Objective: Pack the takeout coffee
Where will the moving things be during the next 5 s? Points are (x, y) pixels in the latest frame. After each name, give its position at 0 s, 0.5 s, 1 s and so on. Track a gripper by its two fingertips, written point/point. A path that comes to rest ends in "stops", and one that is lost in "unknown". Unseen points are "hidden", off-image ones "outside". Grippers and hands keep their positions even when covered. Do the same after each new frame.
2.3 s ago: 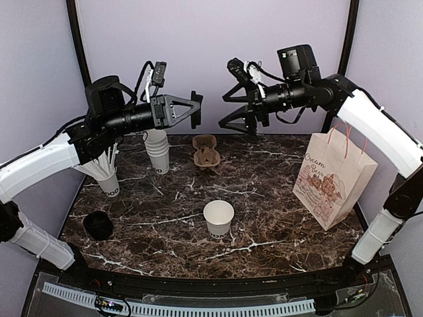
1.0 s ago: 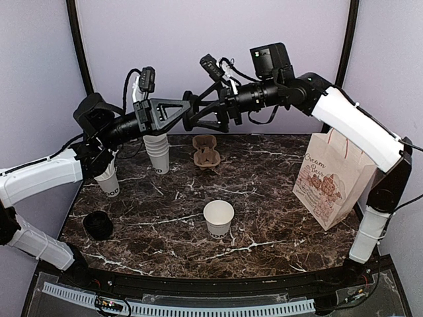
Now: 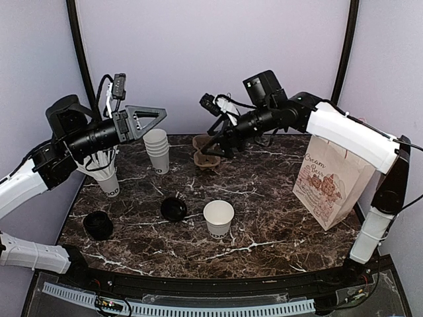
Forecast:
black coffee lid: (173, 209) (150, 202) (152, 205) (151, 207) (151, 207) (151, 207) (164, 203) (201, 190) (217, 199) (219, 206) (219, 209)
robot's left gripper: (162, 116)/(165, 112) (162, 178)/(174, 178) (145, 192)/(165, 197) (138, 193)/(161, 201) (141, 203)/(164, 205) (140, 206)/(162, 208) (142, 204)/(161, 206) (188, 166)/(206, 177) (208, 190)/(222, 207) (211, 197)/(223, 215) (211, 198)/(223, 217)
robot's right gripper: (202, 152)/(209, 134) (221, 164)/(228, 146) (225, 167)/(232, 148) (250, 182)/(252, 159) (248, 186)/(249, 164) (248, 191)/(249, 169) (248, 191)/(249, 169) (256, 188)/(259, 170) (265, 183)/(270, 168) stops

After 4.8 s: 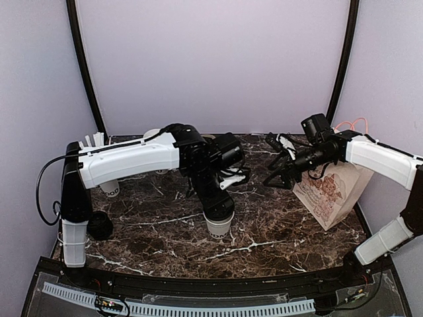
robot's left gripper: (211, 198)/(222, 216) (212, 200)/(223, 218) (209, 201)/(220, 220) (210, 197)/(223, 220) (206, 185)/(222, 210) (182, 191)/(200, 192) (194, 206)/(204, 201) (196, 207)/(203, 204) (197, 210)/(204, 207) (198, 212)/(205, 209) (197, 215)/(204, 212)
robot's right gripper: (265, 183)/(270, 168) (264, 183)/(269, 168) (264, 183)/(269, 168) (264, 184)/(268, 170) (263, 183)/(267, 170) (243, 197)/(245, 190) (237, 203)/(239, 201) (235, 205)/(236, 205) (233, 205)/(234, 205) (232, 207)/(233, 208) (230, 208)/(232, 210)

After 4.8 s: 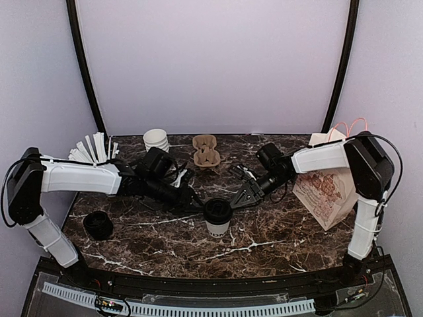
robot's left gripper: (198, 213)/(204, 210) (198, 216)/(203, 214) (197, 197)/(206, 196) (201, 182)/(212, 182) (179, 209)/(190, 206) (190, 216)/(200, 210) (204, 206)/(214, 201) (201, 197)/(212, 194) (177, 221)/(187, 213) (189, 222)/(196, 214) (190, 227)/(198, 219)
robot's right gripper: (231, 208)/(233, 209) (230, 206)/(232, 209) (230, 200)/(233, 199) (232, 197)/(235, 196) (236, 200)/(238, 198) (229, 207)/(229, 206) (229, 219)/(228, 216) (230, 218)/(230, 215) (229, 209)/(231, 209) (227, 206)/(229, 207) (224, 208)/(226, 209)

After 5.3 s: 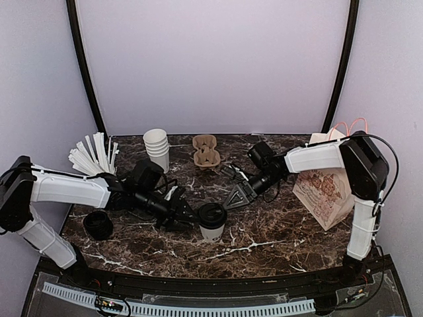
black coffee lid: (212, 215) (213, 215) (213, 205) (212, 205) (212, 205) (212, 205) (212, 205) (211, 201) (210, 194) stops
white paper coffee cup: (212, 223) (213, 223) (213, 213) (212, 213) (212, 213) (212, 213) (212, 213) (211, 209) (210, 203) stops
robot's left gripper: (192, 228)/(200, 221) (194, 232)/(202, 227) (185, 197)/(195, 196) (178, 181)/(190, 179) (181, 211)/(190, 205) (195, 217)/(202, 211) (198, 220)/(204, 215) (197, 218)/(203, 213) (195, 160)/(209, 158) (196, 163)/(214, 179) (204, 149)/(223, 158)
robot's right gripper: (224, 208)/(226, 209) (223, 209)/(227, 210) (228, 206)/(232, 206) (231, 203)/(234, 204) (228, 189)/(231, 189) (225, 195)/(228, 196) (223, 198)/(226, 198) (222, 197)/(226, 198) (230, 161)/(233, 158) (267, 141)/(273, 134) (279, 151)/(286, 141)

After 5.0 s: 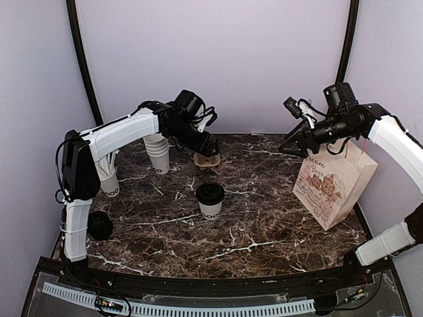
black coffee lid: (210, 193) (208, 193) (205, 192) (191, 192) (161, 190) (138, 188) stops
white paper coffee cup: (210, 202) (209, 201) (205, 201) (193, 200) (163, 198) (140, 196) stops
robot's left gripper: (201, 147)/(219, 155) (211, 176)/(227, 196) (204, 178)/(221, 197) (196, 180)/(213, 196) (148, 176)/(167, 188) (133, 178)/(154, 190) (133, 161)/(156, 171) (141, 133)/(162, 139) (153, 137)/(174, 144) (156, 141)/(177, 147) (158, 144)/(179, 150)
robot's right gripper: (279, 150)/(286, 140) (277, 155)/(283, 146) (275, 157)/(281, 148) (275, 158)/(280, 149) (274, 159)/(279, 150) (273, 158)/(278, 150) (251, 158)/(256, 152) (218, 160)/(225, 156) (213, 160)/(220, 156) (213, 161)/(221, 157) (210, 166)/(222, 160)

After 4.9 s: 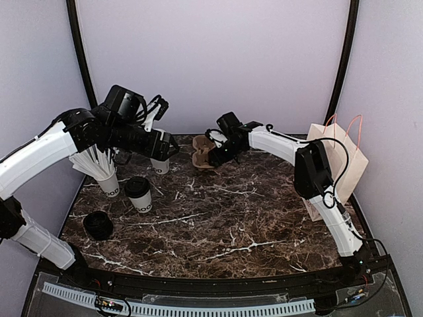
brown cardboard cup carrier: (205, 152) (205, 161) (204, 170) (206, 171) (206, 171) (204, 184) (198, 209) (188, 218) (189, 216) (193, 213) (194, 214)
robot's left gripper: (157, 143)/(179, 150) (158, 145)/(179, 152) (157, 149)/(178, 156) (163, 153)/(182, 159) (162, 154)/(182, 159) (164, 157)/(183, 161) (164, 160)/(183, 164) (174, 197)/(193, 199) (190, 205)/(212, 206) (215, 199)/(232, 205) (189, 197)/(207, 203)
robot's right gripper: (211, 164)/(222, 158) (211, 180)/(222, 174) (203, 201)/(213, 196) (213, 149)/(222, 145) (219, 156)/(227, 152) (214, 169)/(222, 166) (205, 192)/(213, 190) (221, 173)/(230, 169) (229, 172)/(237, 166) (246, 154)/(255, 150) (247, 154)/(256, 149)

